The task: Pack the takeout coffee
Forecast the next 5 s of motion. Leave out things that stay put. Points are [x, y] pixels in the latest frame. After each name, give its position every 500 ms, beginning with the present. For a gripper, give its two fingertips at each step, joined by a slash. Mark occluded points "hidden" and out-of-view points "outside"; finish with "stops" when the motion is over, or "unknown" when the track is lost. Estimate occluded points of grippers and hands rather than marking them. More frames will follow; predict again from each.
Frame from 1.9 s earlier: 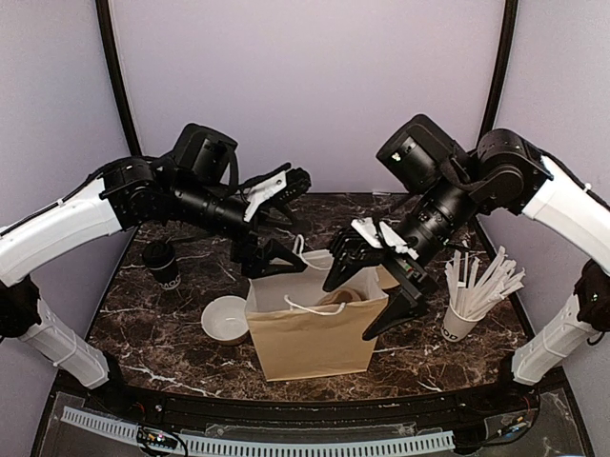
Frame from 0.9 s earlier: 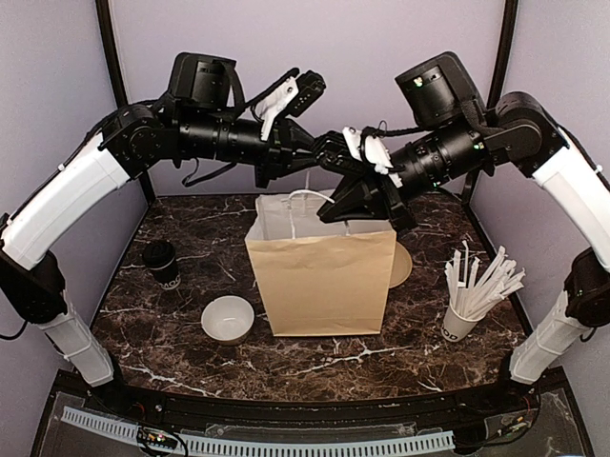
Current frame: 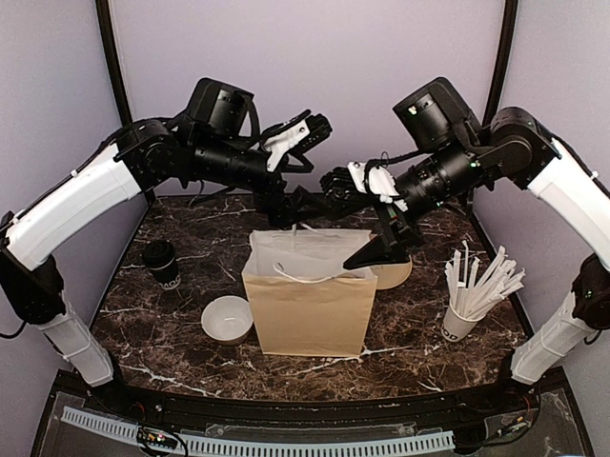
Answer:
brown paper bag: [311, 293] [311, 293] [311, 293] [319, 276] [325, 325] [335, 327] [341, 307] [341, 297] [336, 283] [322, 260] [343, 294]
cardboard cup carrier: hidden hidden hidden [330, 281] [340, 340] [345, 339] hidden hidden hidden hidden [351, 304]
robot's left gripper: [312, 169]/[327, 211] [261, 154]/[276, 201] [234, 177]/[256, 217] [223, 164]/[249, 200] [223, 156]/[251, 191] [241, 169]/[256, 204] [289, 261]/[281, 316] [349, 281]/[348, 291] [334, 144]/[335, 146] [328, 141]/[328, 143] [297, 234]/[310, 287]
robot's right gripper: [346, 266]/[330, 218] [344, 244]/[339, 206] [311, 229]/[311, 226] [313, 216]/[313, 216] [339, 298]/[339, 297] [339, 265]/[339, 264] [337, 249]/[337, 248] [338, 237]/[338, 237] [328, 144]/[328, 143] [324, 129]/[324, 128] [332, 236]/[338, 197]

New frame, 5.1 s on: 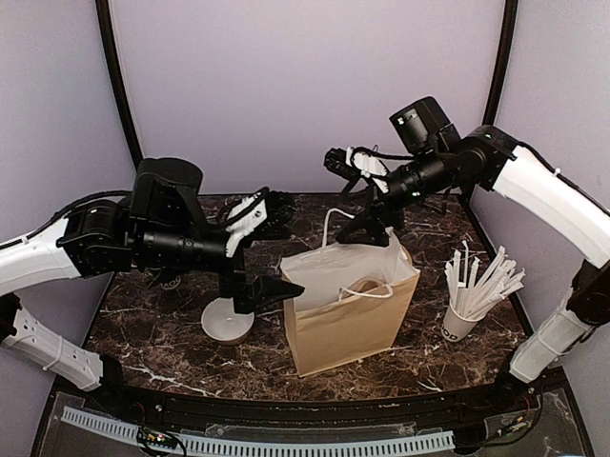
brown paper bag: [348, 303] [348, 303] [345, 300] [333, 274] [323, 315] [315, 358] [315, 361] [315, 361] [315, 347] [315, 297] [316, 273]
cardboard cup carrier: [351, 304] [351, 304] hidden hidden hidden [328, 368] [328, 368] [328, 368] [328, 368] hidden hidden
robot's left gripper: [290, 234]/[301, 290] [326, 242]/[326, 299] [372, 270]/[372, 270] [361, 206]/[361, 207] [340, 198]/[348, 251] [303, 217]/[303, 277] [304, 233]/[300, 299] [302, 326]/[282, 393] [317, 358]/[312, 372] [324, 235]/[324, 236] [329, 170]/[329, 172]
robot's right gripper: [338, 239]/[343, 198] [348, 225]/[349, 187] [339, 220]/[340, 197] [336, 153]/[336, 153] [336, 199]/[341, 176] [363, 210]/[361, 173] [372, 279]/[352, 236] [342, 306]/[322, 263] [342, 325]/[320, 283] [319, 186]/[319, 185] [326, 143]/[326, 142]

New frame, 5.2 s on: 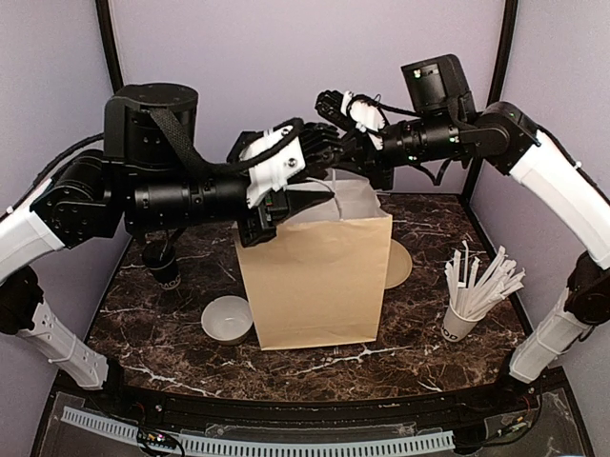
brown paper bag: [316, 263] [311, 308] [311, 308] [311, 308] [311, 308] [310, 306] [312, 309] [322, 320] [333, 299] [337, 289] [344, 261]
cardboard cup carrier: hidden [321, 311] [321, 311] [321, 311] [321, 311] [320, 308] [331, 307] [339, 314] [343, 304] [345, 298] [346, 298]
robot's left gripper: [325, 175]/[330, 194] [291, 220]/[300, 295] [236, 161]/[266, 224] [210, 151]/[244, 207] [211, 152]/[247, 208] [212, 156]/[248, 211] [212, 155]/[248, 210] [217, 157]/[254, 214] [272, 258]/[275, 316] [310, 266]/[311, 320] [350, 220]/[350, 221]
robot's right gripper: [324, 161]/[325, 159] [354, 248]/[353, 200] [321, 259]/[319, 221] [312, 229]/[313, 212] [346, 258]/[335, 207] [302, 224]/[302, 223] [311, 238]/[311, 237] [334, 293]/[334, 292] [340, 245]/[340, 244] [337, 244]/[336, 242] [333, 176]/[333, 176]

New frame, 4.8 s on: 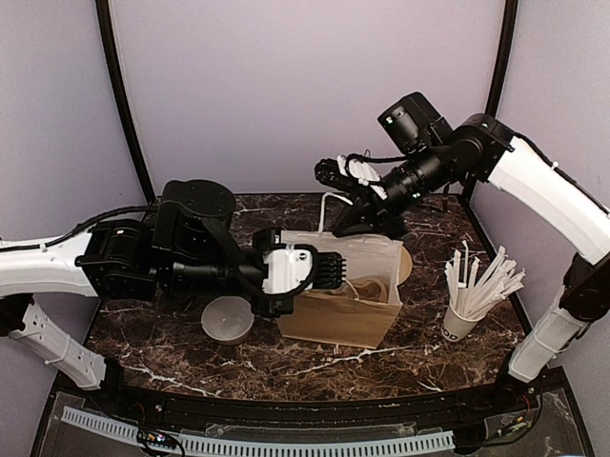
brown paper bag: [338, 288] [351, 227] [349, 235] [349, 259] [347, 275] [346, 281] [354, 253] [363, 247] [356, 264] [360, 269] [383, 306]
cardboard cup carrier: [346, 298] hidden hidden hidden hidden hidden hidden hidden hidden hidden [371, 311]
robot's left gripper: [333, 273]/[333, 274] [352, 153]/[353, 154] [357, 170]/[358, 172] [319, 238]/[324, 297] [279, 170]/[302, 242] [345, 238]/[350, 292] [375, 167]/[376, 168] [393, 187]/[393, 188] [370, 189]/[371, 190] [356, 250]/[356, 314] [284, 165]/[288, 262]
robot's right gripper: [336, 233]/[336, 232] [335, 115]/[335, 115] [331, 128]/[331, 127] [339, 240]/[345, 212] [356, 194]/[362, 157] [347, 211]/[350, 187] [353, 136]/[353, 135] [346, 132]/[346, 132] [354, 158]/[355, 157] [347, 184]/[347, 183] [380, 293]/[379, 293]

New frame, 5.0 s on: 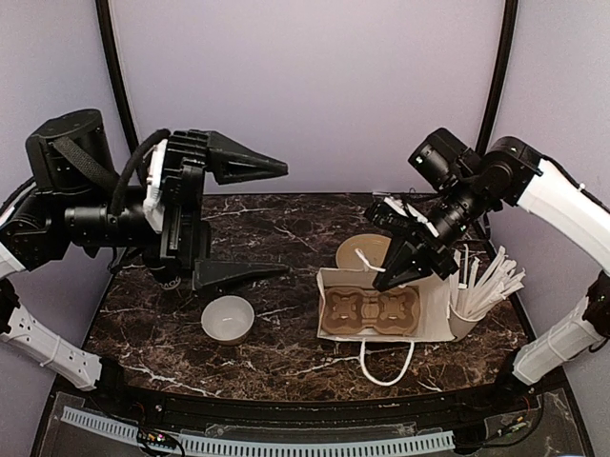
brown paper bag: [383, 305] [381, 331] [380, 308] [378, 292] [376, 292] [374, 293] [372, 293] [365, 289] [350, 282] [363, 298] [364, 296]
cardboard cup carrier: [371, 310] [371, 317] [371, 310] [372, 305] [373, 306] [373, 308] [374, 308] [370, 303] [356, 292] [364, 308] [369, 312]
black lidded coffee cup: [162, 265] [162, 265] [162, 265] [162, 265] [162, 265] [162, 265] [163, 261] [170, 232] [188, 163] [251, 157] [290, 193]
robot's left gripper: [288, 170]/[290, 267] [289, 158]/[304, 248] [274, 148]/[300, 217] [156, 182]/[193, 186] [150, 241]/[183, 241] [140, 252]/[172, 251] [143, 253]/[169, 251] [151, 218]/[176, 215] [156, 162]/[176, 163] [194, 134]/[198, 149] [276, 197]/[277, 238]
robot's right gripper: [378, 287]/[377, 286] [385, 344]/[384, 343] [375, 341]/[374, 341] [367, 262]/[367, 262] [363, 259]/[363, 258] [363, 259]/[362, 258] [362, 259]/[362, 258] [349, 236]/[349, 235] [326, 231]/[326, 231] [357, 265]/[357, 265] [360, 260]/[360, 259]

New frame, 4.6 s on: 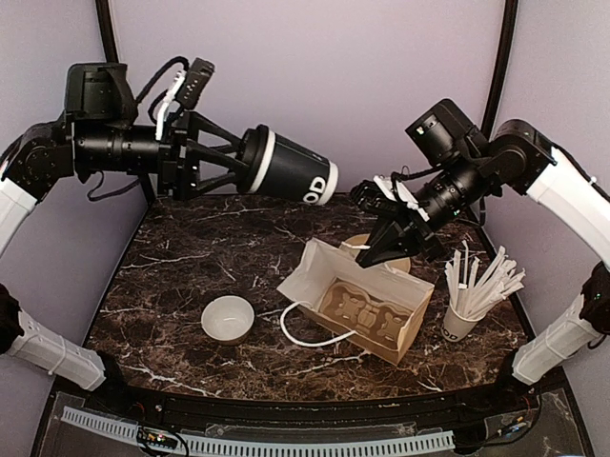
brown paper bag: [359, 301] [366, 294] [364, 288] [347, 289] [343, 306] [347, 322] [347, 342] [343, 347] stops
cardboard cup carrier: [368, 314] [369, 311] [364, 304] [348, 299] [337, 308] hidden [346, 326] [343, 331] [343, 329] [344, 328] [350, 333]
black lidded coffee cup: [286, 169] [291, 202] [301, 231] [317, 257] [325, 287] hidden hidden [310, 348] [312, 337] [312, 328] [309, 335]
robot's left gripper: [242, 147]/[246, 172] [265, 198]/[267, 241] [263, 188]/[268, 231] [286, 216]/[288, 263] [317, 266]/[314, 312] [332, 303]/[331, 349] [327, 328]/[323, 371] [304, 331]/[298, 369] [312, 320]/[307, 358] [307, 313]/[303, 351] [309, 319]/[302, 354]
robot's right gripper: [361, 263]/[361, 262] [358, 255]/[358, 254] [360, 234]/[360, 233] [343, 212]/[342, 211] [348, 245]/[348, 244] [349, 278]/[349, 278] [367, 306]/[366, 305] [357, 311]/[357, 310] [350, 301]/[350, 300] [351, 302]/[350, 301] [356, 307]/[355, 306]

